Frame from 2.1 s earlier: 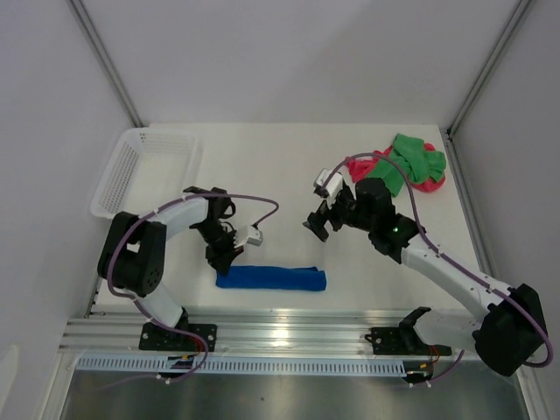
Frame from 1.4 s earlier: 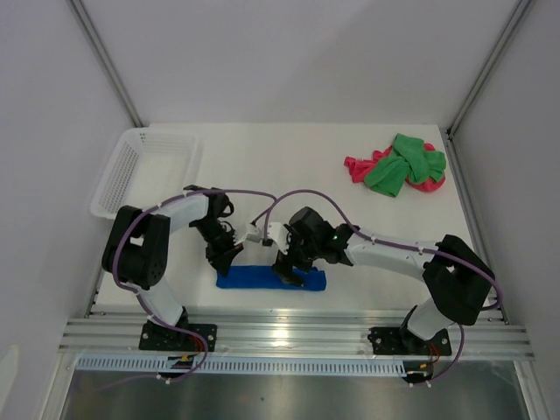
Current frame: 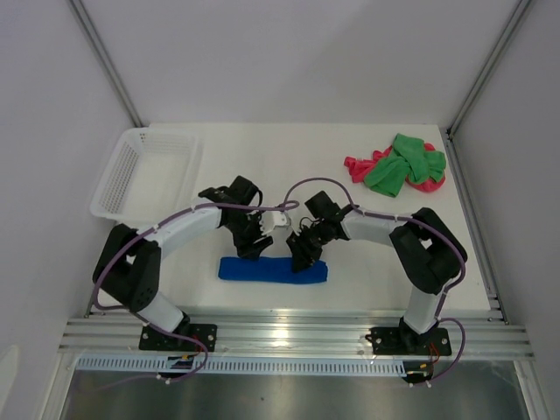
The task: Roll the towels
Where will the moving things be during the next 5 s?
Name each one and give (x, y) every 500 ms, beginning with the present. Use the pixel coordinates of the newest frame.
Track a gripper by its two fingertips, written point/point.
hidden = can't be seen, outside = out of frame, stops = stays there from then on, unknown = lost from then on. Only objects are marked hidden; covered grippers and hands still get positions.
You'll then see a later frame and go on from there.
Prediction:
blue towel: (273, 270) (271, 268) (272, 262) (272, 261) (276, 262) (279, 264) (280, 264) (280, 264) (280, 264) (280, 267) (270, 252)
robot's left gripper: (254, 243)/(257, 259) (259, 241)/(261, 253) (266, 243)/(268, 260) (270, 246)/(273, 259) (280, 236)/(283, 250) (295, 246)/(295, 259) (280, 239)/(282, 253) (275, 249)/(278, 262) (276, 256)/(278, 263) (276, 267)/(276, 267) (264, 240)/(264, 240)
robot's right gripper: (292, 271)/(296, 264) (291, 267)/(297, 260) (293, 262)/(299, 257) (292, 260)/(300, 253) (303, 254)/(315, 246) (320, 262)/(333, 253) (317, 246)/(329, 238) (320, 233)/(333, 225) (324, 231)/(338, 222) (329, 232)/(343, 223) (331, 234)/(346, 226)

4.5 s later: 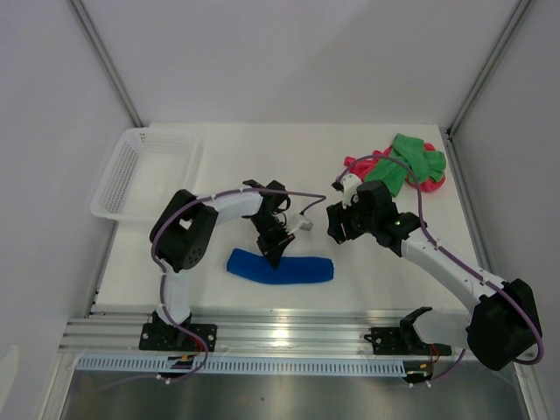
blue towel: (280, 268) (270, 253) (255, 233) (251, 228) (248, 225) (250, 233) (249, 240) (249, 240) (250, 241) (254, 246) (254, 251)
robot's left gripper: (276, 268)/(276, 268) (265, 242)/(265, 242) (253, 228)/(253, 228) (249, 221)/(249, 221) (248, 215)/(248, 215) (248, 227)/(248, 227) (246, 233)/(250, 235) (234, 221)/(244, 226) (210, 249)/(221, 253) (212, 252)/(219, 254) (199, 254)/(210, 256)
robot's right gripper: (329, 232)/(343, 223) (331, 234)/(346, 226) (331, 234)/(346, 226) (330, 235)/(345, 227) (330, 236)/(345, 228) (314, 225)/(328, 219) (291, 214)/(308, 210) (285, 214)/(299, 211) (288, 221)/(296, 220) (295, 237)/(299, 237) (294, 241)/(309, 241)

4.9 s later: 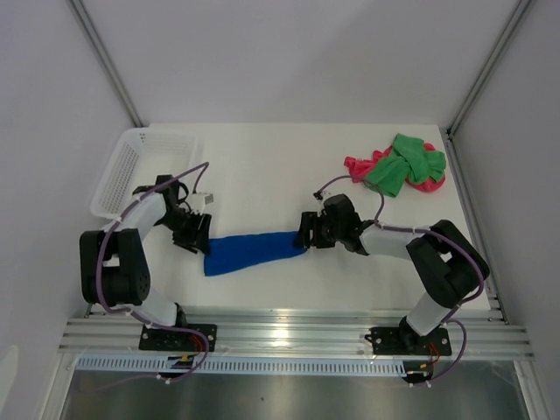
blue towel: (254, 251) (252, 250) (252, 250) (243, 240) (240, 225) (201, 182) (155, 186) (144, 201) (156, 215) (159, 223) (156, 225)
white plastic basket: (147, 175) (147, 175) (147, 175) (147, 175) (147, 175) (147, 175) (147, 175) (152, 180) (159, 189) (160, 195) (156, 197)
robot's left gripper: (199, 252)/(209, 254) (204, 261)/(215, 262) (217, 260)/(217, 260) (209, 243)/(209, 243) (203, 231)/(203, 231) (165, 187)/(165, 187) (119, 177)/(119, 177) (110, 191)/(110, 191) (125, 219)/(125, 219) (130, 233)/(130, 233) (122, 232)/(128, 233)
robot's right gripper: (294, 243)/(309, 243) (288, 238)/(302, 237) (292, 239)/(294, 239) (281, 233)/(282, 233) (278, 225)/(280, 224) (240, 177)/(241, 176) (175, 177)/(176, 176) (166, 198)/(167, 198) (186, 206)/(187, 205) (194, 218)/(195, 217) (179, 219)/(188, 213)

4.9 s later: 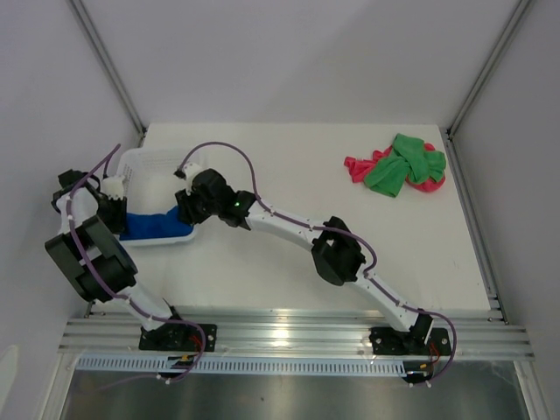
robot's left gripper: (123, 233)/(127, 233) (108, 220)/(119, 220) (145, 214)/(149, 215) (181, 218)/(184, 219) (181, 218)/(185, 220) (179, 213)/(184, 215) (154, 185)/(171, 193) (216, 190)/(236, 216) (236, 211)/(254, 235) (223, 201)/(246, 220) (217, 202)/(240, 219)
robot's right gripper: (181, 219)/(188, 214) (188, 214)/(199, 206) (211, 206)/(214, 204) (260, 198)/(263, 198) (271, 196)/(274, 195) (284, 194)/(287, 193) (309, 187)/(325, 185) (356, 204)/(380, 208) (365, 214)/(391, 219) (379, 210)/(403, 217) (370, 172)/(386, 179)

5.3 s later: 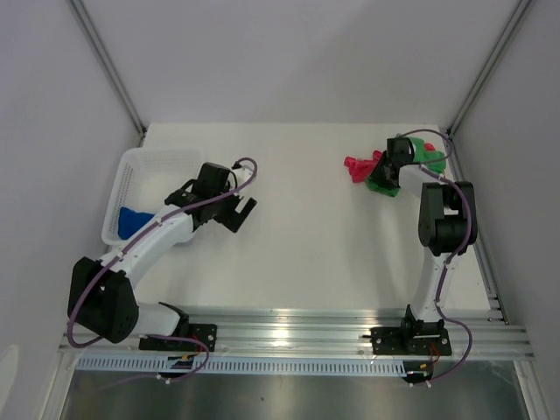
green towel: (404, 165) (398, 165) (334, 151) (267, 210) (254, 232) (254, 238) (249, 251) (236, 270) (236, 270) (236, 270) (252, 236)
robot's left gripper: (217, 203)/(240, 221) (214, 206)/(238, 221) (189, 187)/(219, 197) (187, 176)/(214, 191) (243, 201)/(258, 218) (266, 206)/(279, 220) (255, 244)/(256, 245) (239, 239)/(249, 254) (253, 217)/(261, 232) (258, 227)/(261, 236) (262, 218)/(262, 218)
robot's right gripper: (372, 180)/(379, 184) (388, 154)/(388, 154) (313, 76)/(313, 76) (288, 138)/(288, 138) (321, 262)/(321, 262) (321, 262)/(321, 262) (319, 261)/(319, 261) (316, 259)/(316, 259) (317, 259)/(317, 259) (318, 257)/(318, 257) (323, 243)/(323, 243)

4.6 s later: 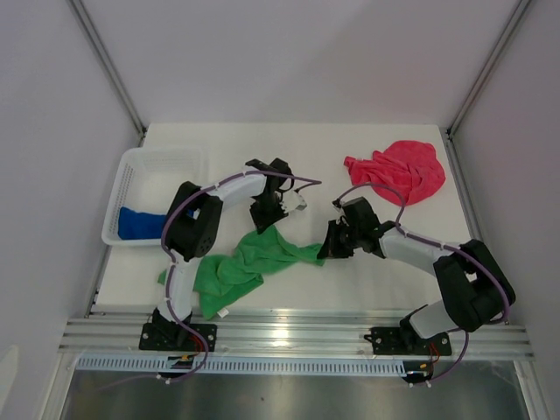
green towel: (236, 270) (257, 227) (273, 170) (282, 144) (275, 211) (268, 225) (267, 210) (269, 190) (276, 120) (281, 80) (275, 148)
robot's left gripper: (260, 231)/(261, 233) (257, 194)/(257, 194) (216, 46)/(216, 46) (229, 144)/(229, 144) (210, 247)/(210, 247) (200, 258)/(200, 258) (151, 166)/(151, 166) (156, 114)/(156, 114) (190, 71)/(190, 71) (196, 18)/(196, 18) (210, 144)/(210, 144)
robot's right gripper: (319, 256)/(319, 256) (324, 218)/(324, 218) (340, 46)/(340, 46) (331, 161)/(331, 161) (314, 265)/(314, 265) (312, 280)/(312, 280) (338, 166)/(338, 166) (345, 114)/(345, 114) (331, 60)/(331, 60) (341, 21)/(341, 21) (329, 150)/(329, 150)

